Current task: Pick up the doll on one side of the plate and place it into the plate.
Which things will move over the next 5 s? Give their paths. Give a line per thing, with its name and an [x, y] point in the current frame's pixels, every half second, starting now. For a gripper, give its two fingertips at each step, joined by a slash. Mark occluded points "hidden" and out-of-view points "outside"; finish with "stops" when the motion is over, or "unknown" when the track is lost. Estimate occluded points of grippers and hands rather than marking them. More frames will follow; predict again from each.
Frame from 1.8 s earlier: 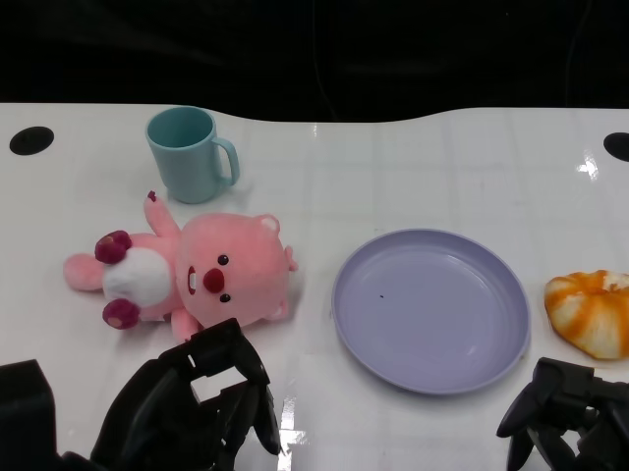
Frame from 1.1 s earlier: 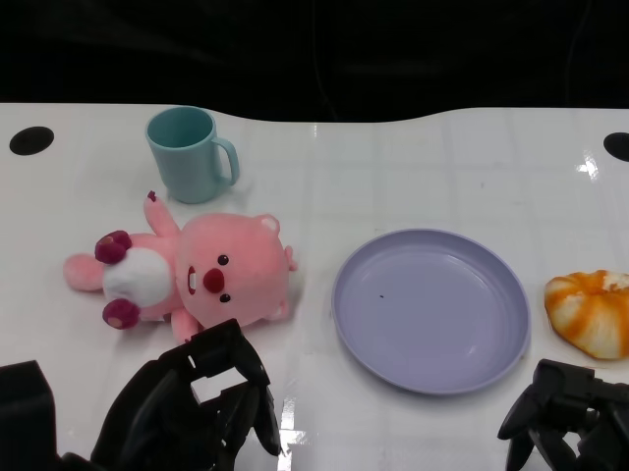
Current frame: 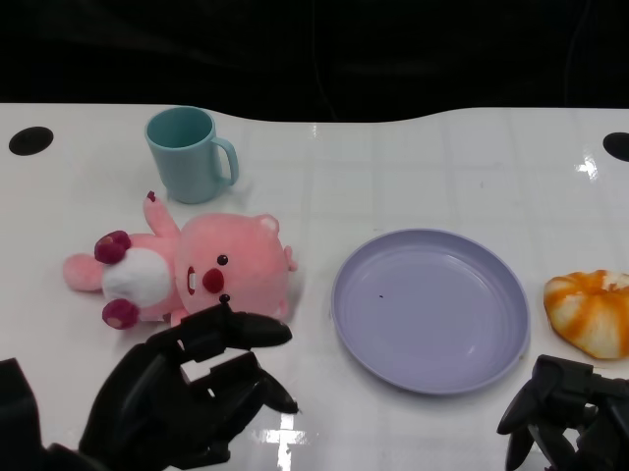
pink plush doll: [191, 272] [191, 272] [191, 272] [191, 272] [193, 269] [195, 265] [198, 257] [203, 264] [211, 275] [217, 259] [234, 244]
left gripper: [269, 387]/[292, 336] [241, 374]/[259, 261] [186, 339]/[207, 202] [162, 331]/[187, 199] [162, 323]/[188, 208] [165, 314]/[192, 217] [174, 296]/[193, 228] [179, 301]/[198, 236] [178, 312]/[200, 239] [181, 295]/[206, 221] [196, 278]/[223, 204]

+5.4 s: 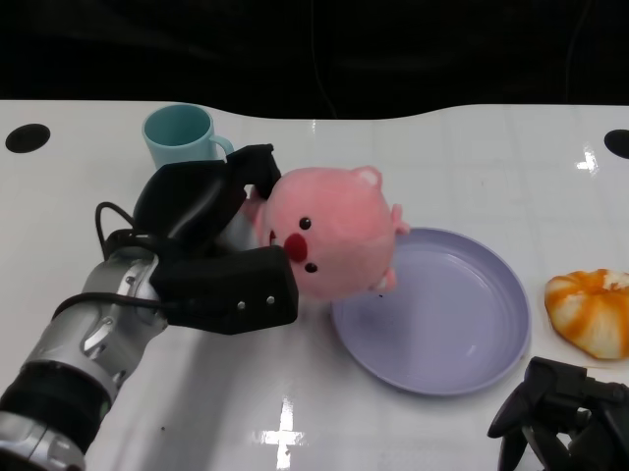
pink plush doll: [283, 233] [343, 223] [384, 239] [418, 260] [426, 297] stops
left gripper: [246, 267]/[272, 194] [306, 256]/[331, 184] [346, 269]/[369, 200] [380, 284]/[404, 219] [387, 303]/[426, 243] [387, 296]/[432, 195] [387, 286]/[422, 162] [348, 290]/[376, 172] [285, 280]/[323, 235] [268, 336]/[289, 365] [262, 362]/[279, 411]

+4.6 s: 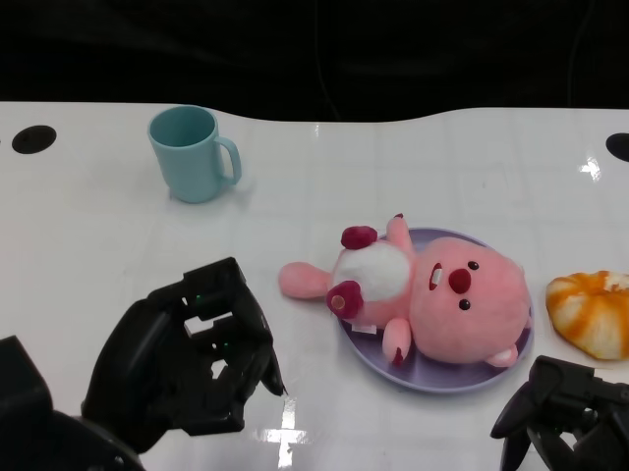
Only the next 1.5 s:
left gripper: [267, 350]/[283, 393] [260, 365]/[278, 416] [253, 379]/[273, 438] [248, 391]/[268, 455]

